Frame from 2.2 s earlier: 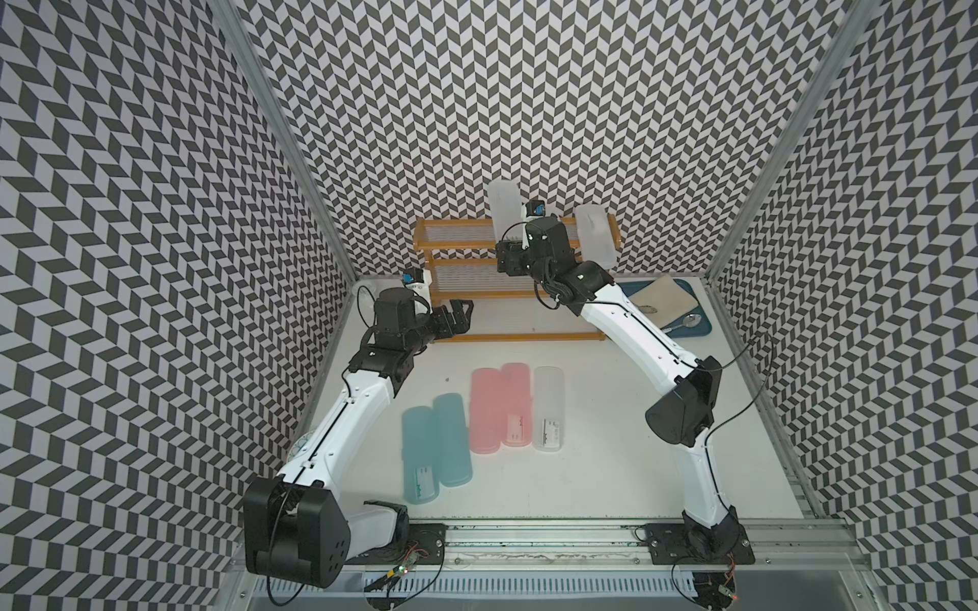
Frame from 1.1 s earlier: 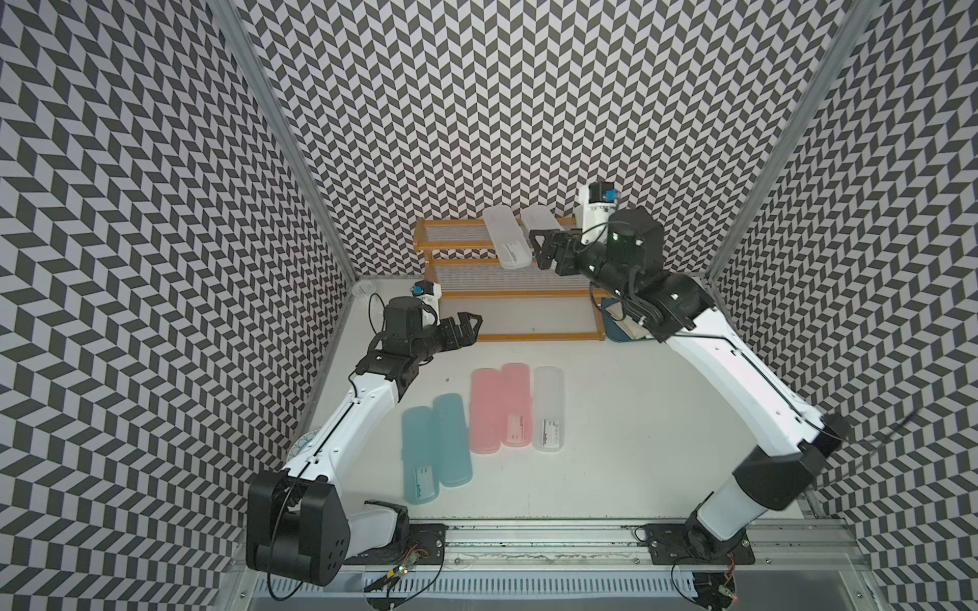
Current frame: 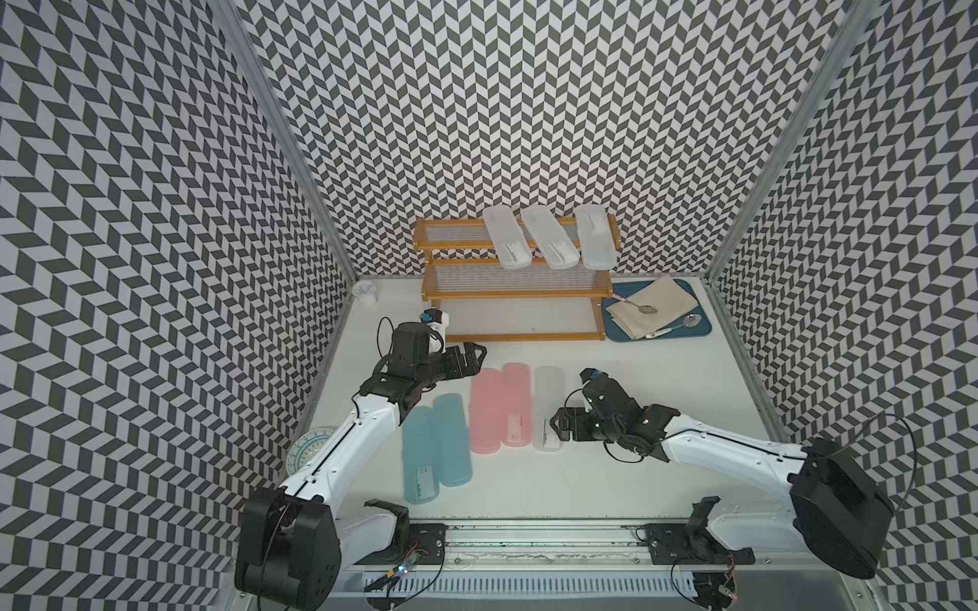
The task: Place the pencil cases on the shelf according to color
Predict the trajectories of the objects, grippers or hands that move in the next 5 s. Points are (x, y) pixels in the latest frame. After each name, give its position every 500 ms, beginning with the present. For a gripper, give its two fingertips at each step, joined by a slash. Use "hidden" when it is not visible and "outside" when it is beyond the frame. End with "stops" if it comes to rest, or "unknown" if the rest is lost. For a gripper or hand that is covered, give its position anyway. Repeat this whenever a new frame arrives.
clear pencil case: (549, 408) (549, 408) (549, 408) (548, 407) (548, 406) (553, 405) (551, 405) (550, 405) (547, 401) (527, 376) (491, 325)
robot's left gripper: (454, 355)/(486, 350) (452, 356)/(483, 347) (472, 322)/(496, 301) (467, 311)/(489, 289) (466, 308)/(487, 286) (464, 304)/(485, 282) (460, 298)/(483, 277) (438, 350)/(468, 332) (421, 362)/(454, 346) (412, 356)/(446, 341) (409, 352)/(443, 337)
robot's right gripper: (551, 423)/(583, 422) (539, 432)/(572, 429) (546, 430)/(581, 427) (525, 431)/(559, 427) (542, 429)/(579, 427) (545, 435)/(581, 430) (542, 434)/(578, 428) (544, 435)/(578, 427) (550, 437)/(578, 430) (524, 408)/(554, 401) (471, 355)/(503, 347)

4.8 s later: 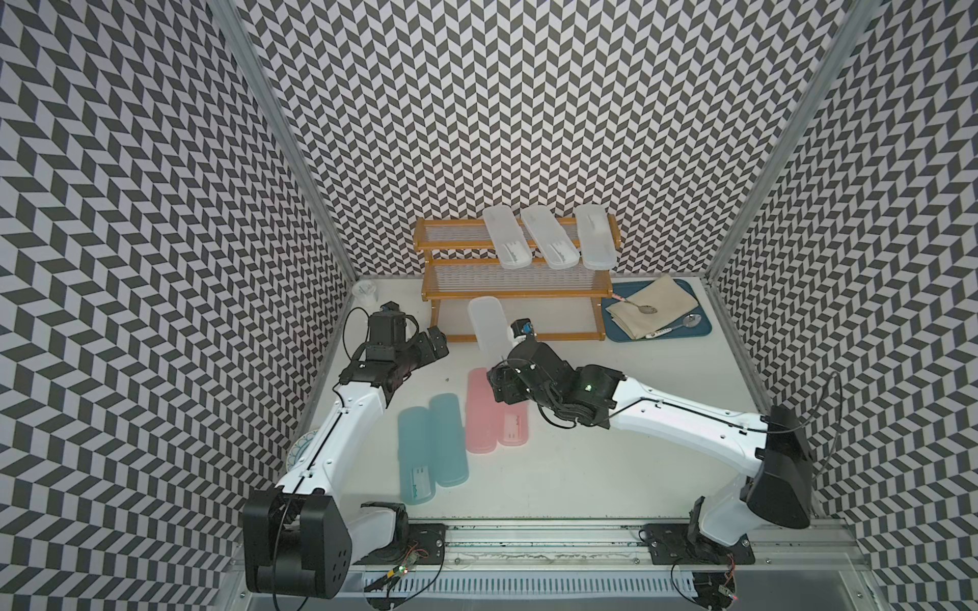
clear pencil case: (495, 339) (483, 296) (472, 253) (460, 209) (464, 229) (467, 304) (470, 330) (460, 334) (458, 353) (447, 365) (442, 367)
robot's left gripper: (410, 352)/(444, 337) (413, 356)/(446, 340) (418, 356)/(450, 341) (420, 358)/(452, 342) (421, 357)/(452, 342) (421, 357)/(453, 342) (427, 356)/(458, 342) (455, 379)/(485, 363) (472, 373)/(502, 357) (438, 366)/(468, 345) (396, 377)/(423, 352)
robot's right gripper: (489, 375)/(520, 367) (443, 297)/(475, 291) (444, 261)/(474, 257) (450, 244)/(479, 243) (455, 238)/(484, 238) (448, 237)/(478, 239) (465, 241)/(499, 241) (536, 354)/(568, 351) (563, 392)/(593, 388) (548, 413)/(576, 407) (524, 427)/(551, 416)

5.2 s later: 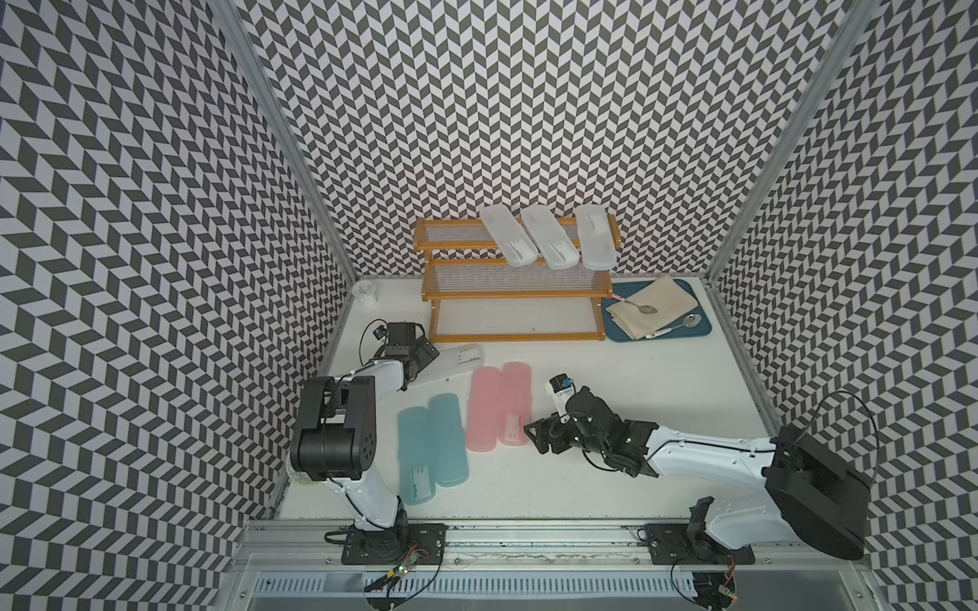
clear pencil case: (445, 365) (469, 366) (494, 368) (506, 366) (509, 365) (509, 364) (535, 364) (574, 364) (592, 364) stops
pink pencil case with label: (515, 403) (521, 405) (531, 408) (532, 408) (532, 408) (532, 408) (541, 413) (551, 422) (558, 430) (564, 438) (564, 438)
plain pink pencil case: (483, 409) (487, 415) (494, 425) (494, 425) (494, 425) (494, 425) (499, 429) stops
robot's left gripper: (402, 373)/(429, 349) (442, 382)/(473, 366) (454, 387)/(489, 378) (482, 377)/(516, 377) (493, 363)/(527, 364) (462, 365)/(494, 357) (494, 374)/(526, 371) (544, 379)/(577, 381) (585, 394)/(618, 400) (541, 392)/(575, 394) (499, 372)/(534, 370)
robot's right gripper: (524, 429)/(551, 418) (540, 432)/(568, 421) (553, 427)/(582, 418) (556, 414)/(587, 408) (564, 396)/(595, 394) (571, 412)/(601, 409) (585, 418)/(615, 415) (601, 407)/(636, 412) (629, 363)/(667, 379) (596, 373)/(627, 382) (563, 359)/(587, 361)

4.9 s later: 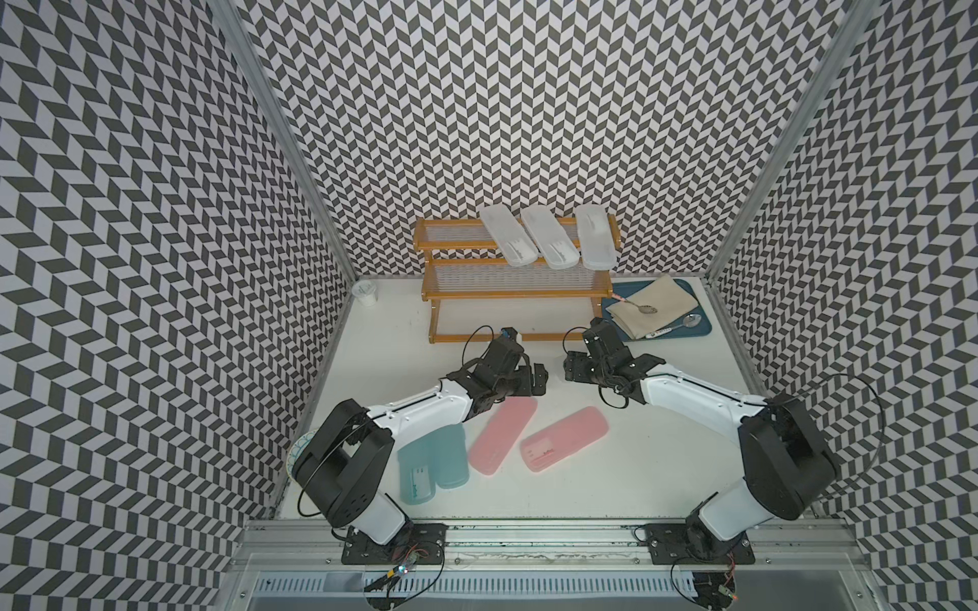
robot's left gripper: (511, 375)/(546, 375) (481, 374)/(515, 370) (489, 378)/(523, 374) (545, 353)/(578, 357) (555, 349)/(585, 355) (572, 371)/(601, 383) (578, 364)/(611, 380) (580, 375)/(610, 396) (582, 379)/(611, 401) (582, 377)/(606, 394) (574, 377)/(600, 392)
robot's right gripper: (565, 363)/(592, 366) (541, 358)/(564, 356) (570, 390)/(595, 387) (614, 370)/(641, 375) (622, 373)/(651, 378) (623, 375)/(653, 380) (633, 368)/(668, 374) (639, 374)/(675, 381) stops

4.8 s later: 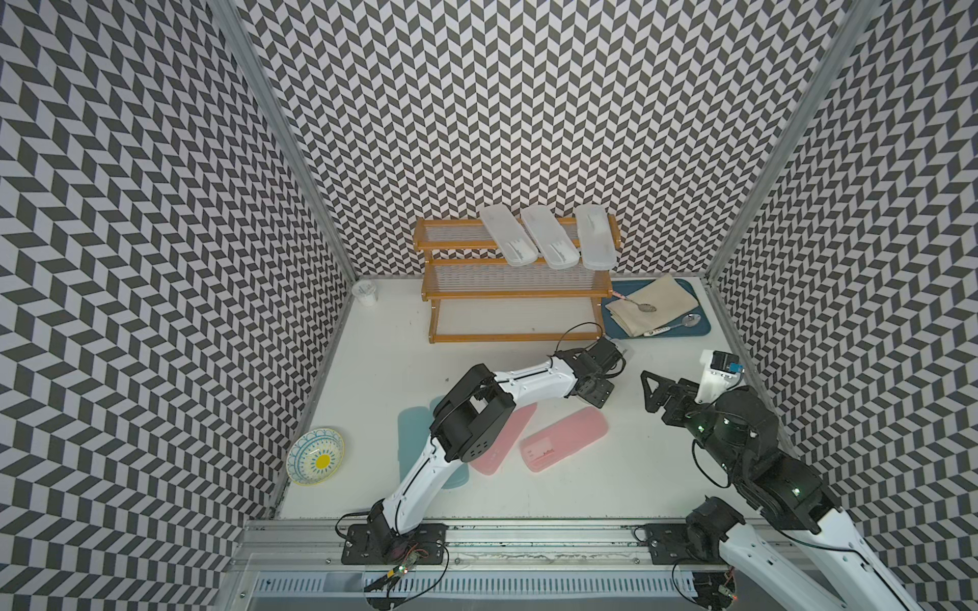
clear pencil case: (605, 370) (601, 365) (544, 357) (496, 332) (461, 281) (456, 243) (454, 225) stops
robot's left gripper: (578, 377)/(603, 393) (568, 377)/(595, 394) (513, 381)/(545, 391) (471, 369)/(505, 371) (433, 318)/(468, 316) (443, 274)/(475, 273) (434, 252)/(465, 251) (432, 239)/(464, 239) stops
robot's right gripper: (642, 373)/(678, 381) (643, 373)/(679, 381) (632, 372)/(668, 379) (622, 369)/(658, 374) (619, 367)/(655, 372) (611, 364)/(646, 369) (605, 367)/(640, 372) stops

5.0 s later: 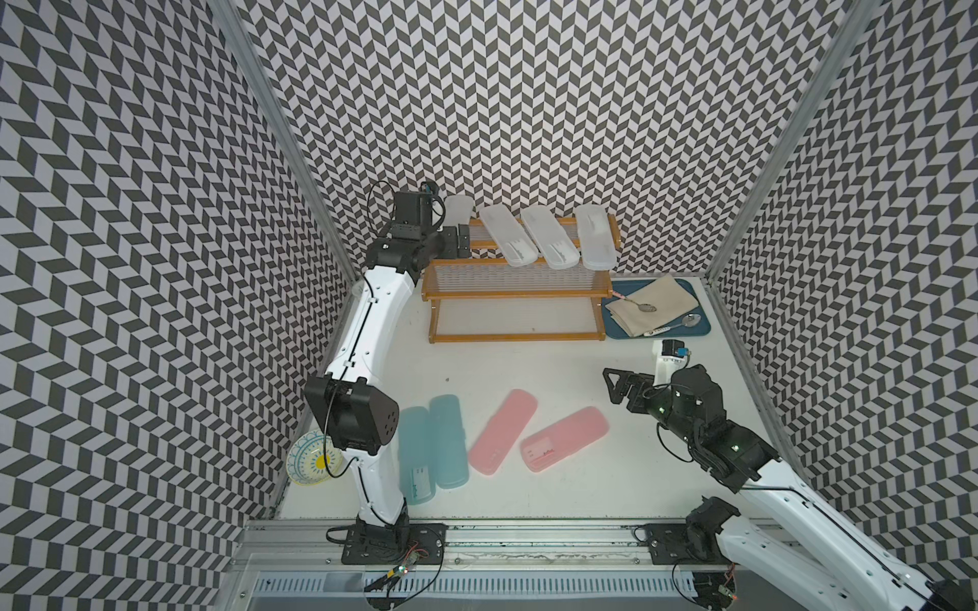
robot's left gripper: (427, 236)/(466, 236) (421, 271)/(462, 268) (456, 341)/(494, 341) (479, 383)/(515, 383) (475, 398)/(510, 396) (476, 402)/(511, 399) (471, 411)/(506, 405) stops
robot's right gripper: (605, 371)/(638, 376) (601, 375)/(632, 380) (572, 413)/(602, 416) (579, 449)/(611, 455) (541, 410)/(572, 413) (550, 419)/(586, 422) (537, 436)/(574, 438) (531, 440)/(570, 441) (573, 435)/(611, 440) (549, 424)/(587, 428) (553, 411)/(591, 414)

